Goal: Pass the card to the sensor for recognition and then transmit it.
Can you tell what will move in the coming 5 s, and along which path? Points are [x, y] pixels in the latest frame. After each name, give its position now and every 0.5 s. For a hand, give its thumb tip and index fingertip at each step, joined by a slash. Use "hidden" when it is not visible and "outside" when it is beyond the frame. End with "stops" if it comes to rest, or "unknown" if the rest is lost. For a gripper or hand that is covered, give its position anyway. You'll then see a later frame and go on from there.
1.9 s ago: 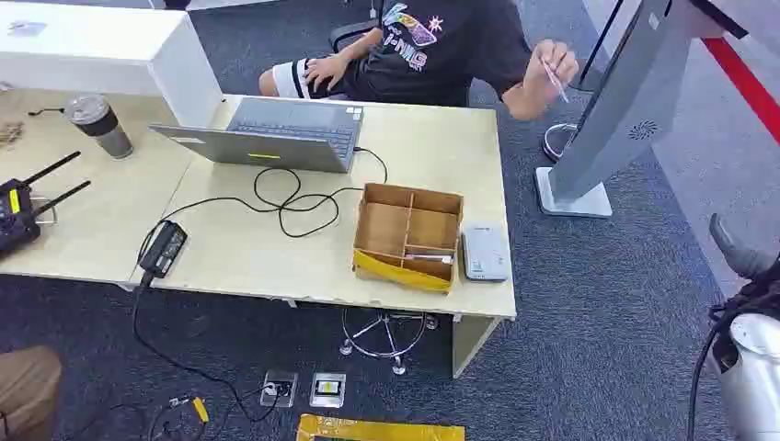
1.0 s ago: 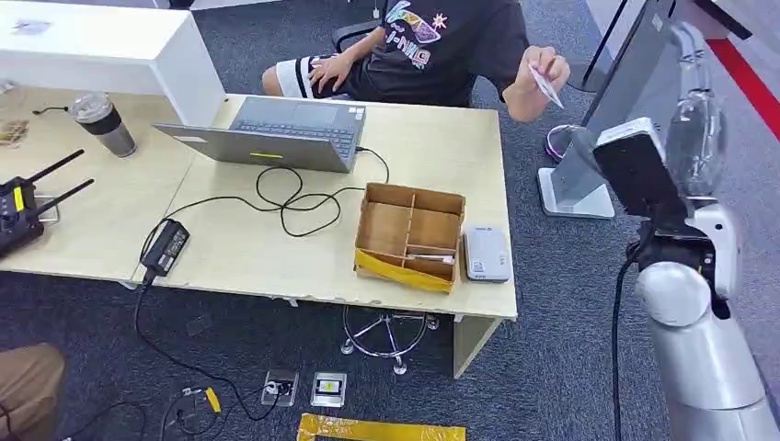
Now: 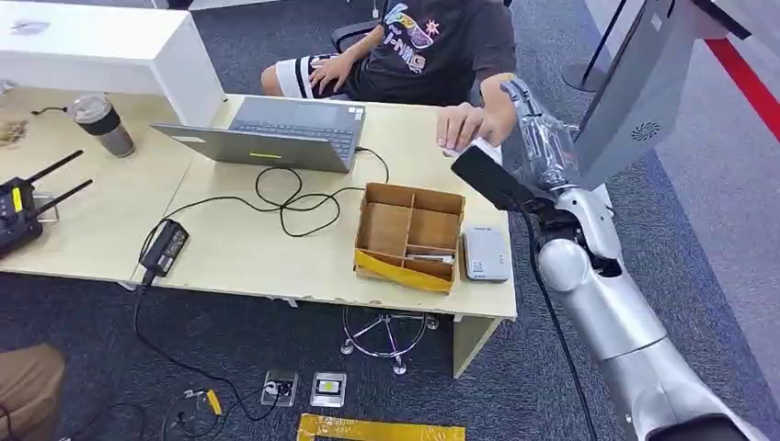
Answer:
white printed ID card: [463, 150] [475, 154] [486, 155] [494, 157] [508, 169] [521, 199] [527, 236] [516, 246] [506, 247] [504, 250] [504, 255]
robot hand: [483, 151]/[505, 84] [489, 156]/[496, 110] [496, 158]/[492, 134] [502, 160]/[497, 148] [516, 172]/[512, 161] [530, 202]/[529, 191] [536, 238]/[540, 227] [525, 247]/[529, 237] [515, 249]/[518, 239] [513, 252]/[516, 243] [512, 258]/[515, 249]
human hand on the right: [456, 141]/[441, 144] [463, 144]/[450, 149] [453, 143]/[447, 140] [413, 122]/[411, 115] [381, 101]/[376, 109] [378, 105]/[374, 115] stops

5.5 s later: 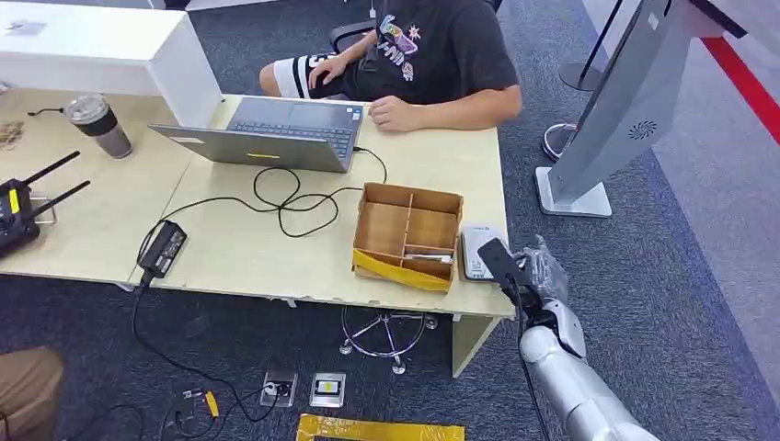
white printed ID card: [503, 261] [552, 155] [618, 51] hidden [503, 12] hidden hidden hidden [420, 143] [419, 150] [419, 150]
robot hand: [512, 264]/[514, 256] [565, 157]/[567, 145] [641, 58]/[633, 43] [581, 0]/[578, 0] [513, 15]/[509, 0] [534, 76]/[541, 61] [535, 89]/[547, 71] [537, 97]/[559, 55] [539, 104]/[572, 40] [506, 151]/[529, 75] [451, 209]/[468, 118]
human hand on the left: [314, 67]/[310, 88] [331, 68]/[328, 94] [334, 69]/[329, 94] [334, 69]/[330, 93] [336, 69]/[333, 93] [335, 71]/[331, 94] [336, 89]/[322, 95] [335, 89]/[322, 96] [334, 89]/[323, 96] [327, 83]/[320, 93] [311, 64]/[306, 84]
human hand on the right: [375, 106]/[370, 116] [380, 107]/[372, 116] [416, 40]/[395, 67] [472, 13]/[500, 30] [489, 15]/[512, 10] [527, 71]/[548, 67] [533, 84]/[550, 79] [487, 102]/[497, 105] [441, 120]/[444, 130] [412, 109]/[409, 120] [381, 68]/[374, 78]

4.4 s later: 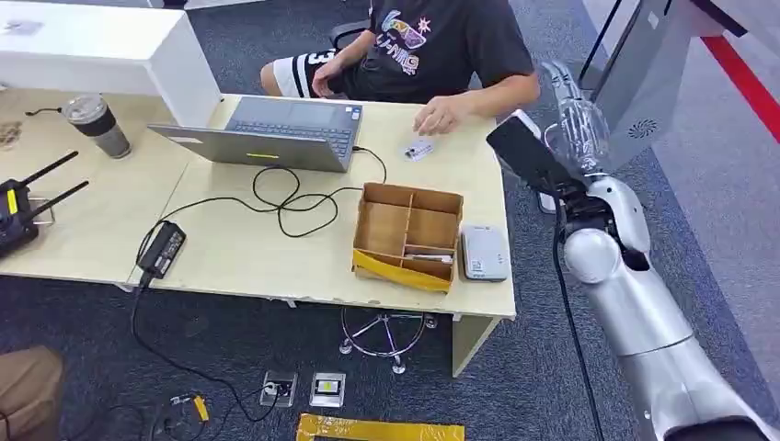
robot hand: [518, 136]/[544, 65] [457, 207]/[473, 116] [429, 216]/[448, 128] [418, 237]/[431, 156] [407, 258]/[413, 184] [409, 266]/[414, 195] [411, 273]/[414, 203] [416, 274]/[417, 211] [420, 273]/[421, 220] [424, 270]/[421, 236] [425, 265]/[416, 255]
human hand on the left: [331, 89]/[323, 96] [310, 60]/[307, 80] [316, 82]/[303, 96] outside outside outside outside outside outside [319, 85]/[295, 92] [320, 84]/[295, 92]
human hand on the right: [419, 119]/[416, 130] [385, 68]/[380, 79] [363, 67]/[349, 76] [367, 76]/[357, 87] [372, 85]/[366, 97] [364, 82]/[357, 95] [359, 81]/[351, 95] [362, 80]/[355, 93] [368, 80]/[361, 91] stops

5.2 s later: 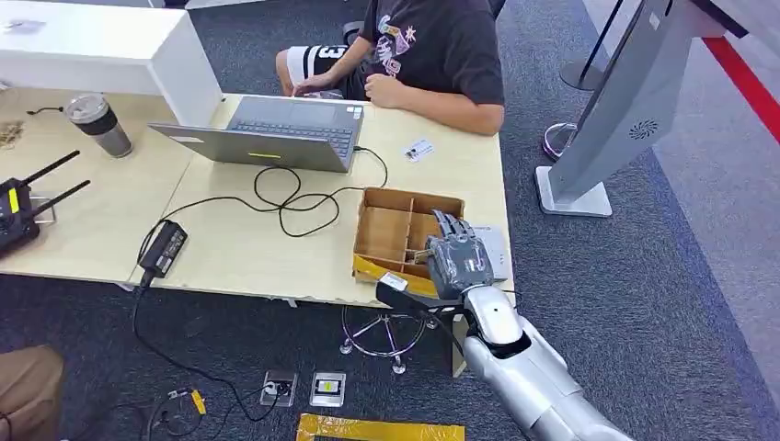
thin beige card: [425, 257] [425, 253] [467, 168] [501, 102] [506, 84] [505, 77] [501, 106] [496, 135] [479, 172] [453, 216] [431, 251]
robot hand: [425, 264]/[416, 256] [424, 259]/[416, 249] [475, 172]/[467, 155] [509, 107]/[502, 90] [517, 90]/[508, 71] [518, 83]/[508, 62] [522, 96]/[529, 46] [525, 108]/[550, 31] [541, 133]/[580, 53] [565, 166]/[616, 101] [584, 192]/[645, 139]
human hand on the right: [370, 78]/[364, 89] [368, 76]/[362, 86] [367, 68]/[361, 80] [437, 63]/[442, 80] [469, 68]/[473, 85] [487, 76]/[486, 91] [489, 103]/[486, 117] [490, 130]/[486, 142] [477, 167]/[471, 178] [457, 210]/[446, 221] [440, 245]/[427, 256]

